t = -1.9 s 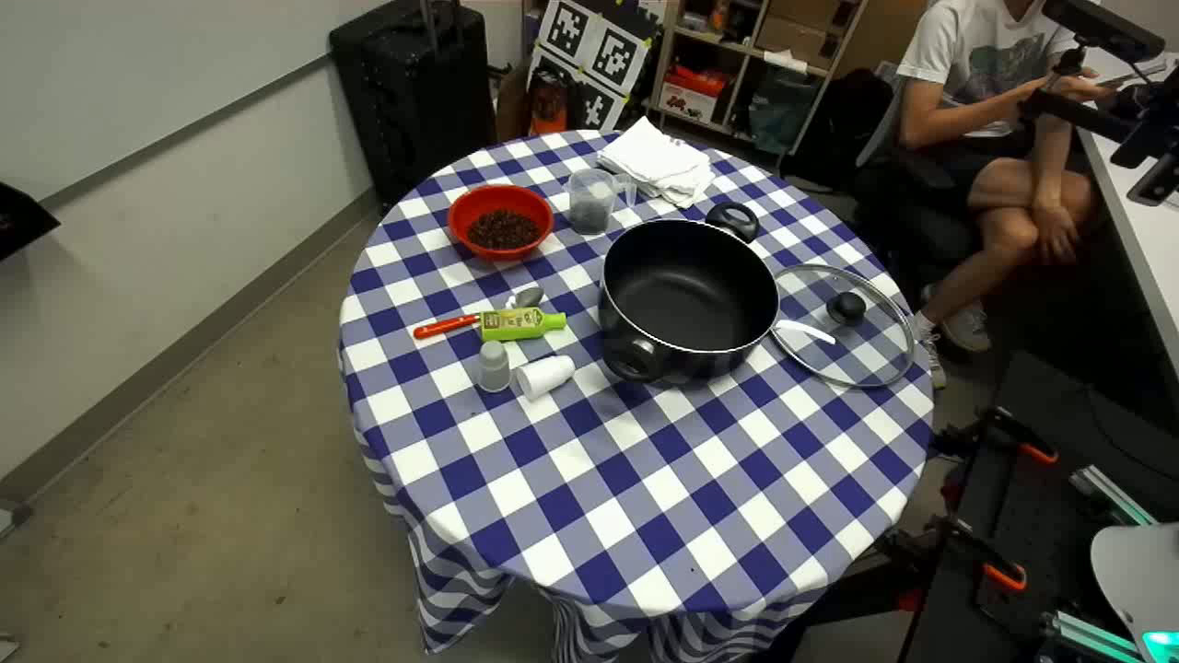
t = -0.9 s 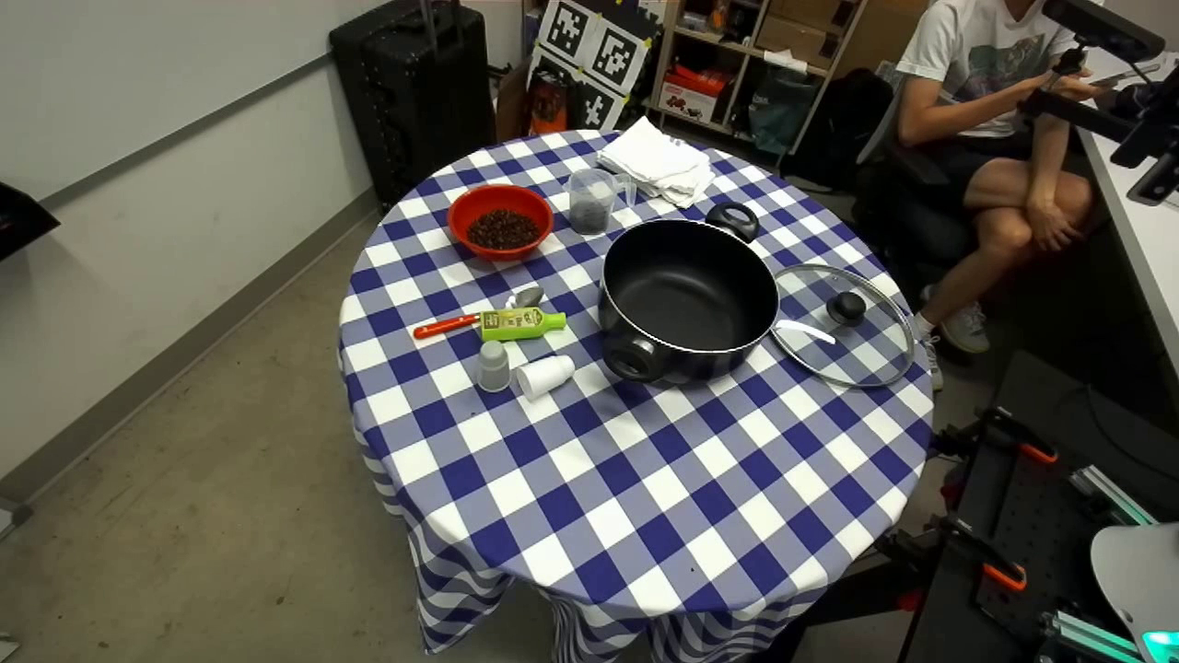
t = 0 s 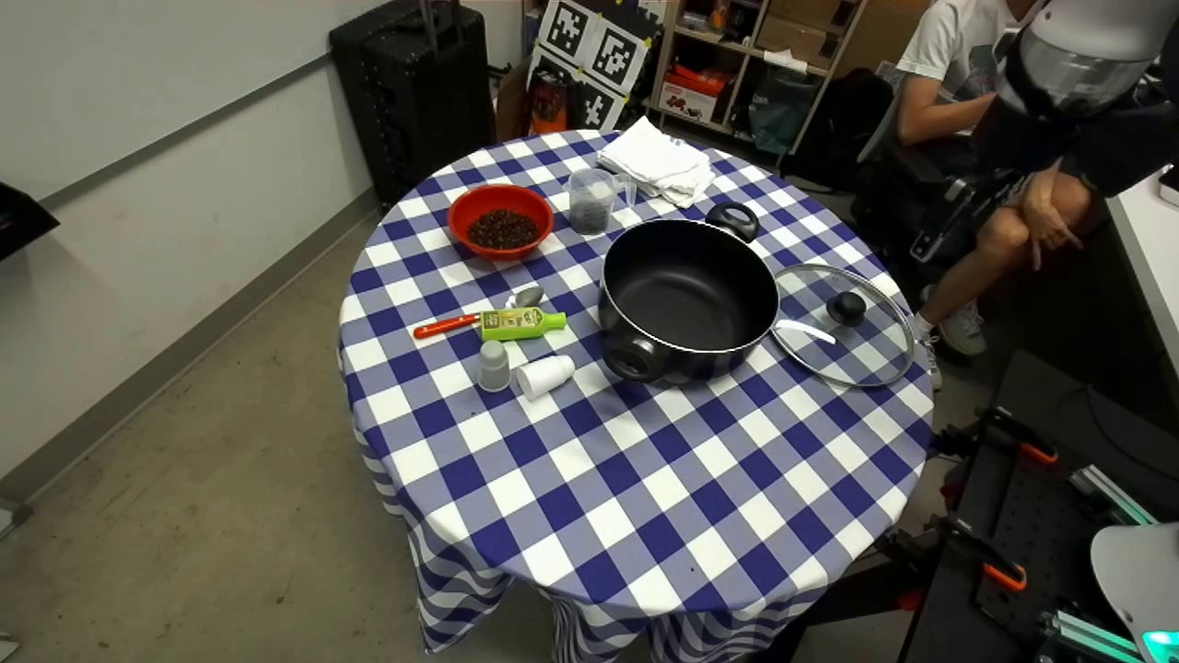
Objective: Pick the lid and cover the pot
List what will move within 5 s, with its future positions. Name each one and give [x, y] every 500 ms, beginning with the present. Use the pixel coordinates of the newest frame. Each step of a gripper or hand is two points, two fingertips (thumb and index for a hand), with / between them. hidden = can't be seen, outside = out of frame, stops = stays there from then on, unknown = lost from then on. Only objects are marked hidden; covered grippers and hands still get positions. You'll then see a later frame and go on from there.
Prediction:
glass lid with black knob: [842, 324] [842, 324] [842, 324] [842, 324] [842, 324] [842, 324] [842, 324] [843, 320] [864, 278] [911, 184] [888, 123]
human hand on the left: [1035, 267]/[1074, 249] [1035, 243]/[1057, 253] [1037, 249]/[1057, 260] [1039, 240]/[1068, 248] [1038, 239]/[1066, 250] [1033, 236]/[1058, 248] [1031, 243]/[1051, 261] [1028, 240]/[1048, 257] stops
gripper: [965, 228]/[918, 255] [934, 266]/[882, 289] [909, 283]/[860, 299] [893, 295]/[849, 308] [884, 312]/[839, 325] [876, 309]/[831, 319] [872, 305]/[832, 312] [863, 310]/[839, 314] [892, 264]/[869, 269] [950, 159]/[927, 173] [938, 80]/[922, 107]

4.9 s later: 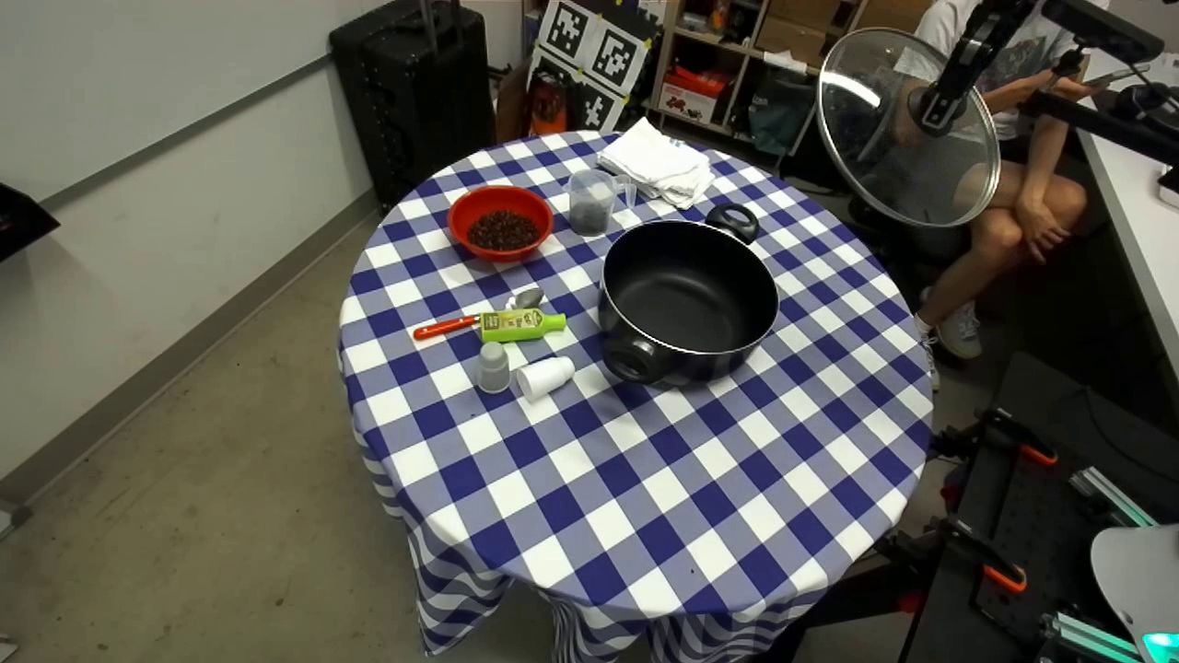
glass lid with black knob: [908, 127] [830, 119] [741, 192] [721, 226] [708, 249] [703, 254] [699, 259] [702, 260] [702, 263] [704, 271] [707, 280]
gripper: [952, 96]/[933, 119] [877, 76]/[870, 111] [775, 152]/[777, 187] [746, 201]/[748, 232] [731, 217]/[734, 248] [722, 224]/[724, 254] [720, 225]/[721, 254] [723, 225]/[725, 254] [723, 228]/[725, 256] [718, 238]/[721, 266] [722, 243]/[725, 271]

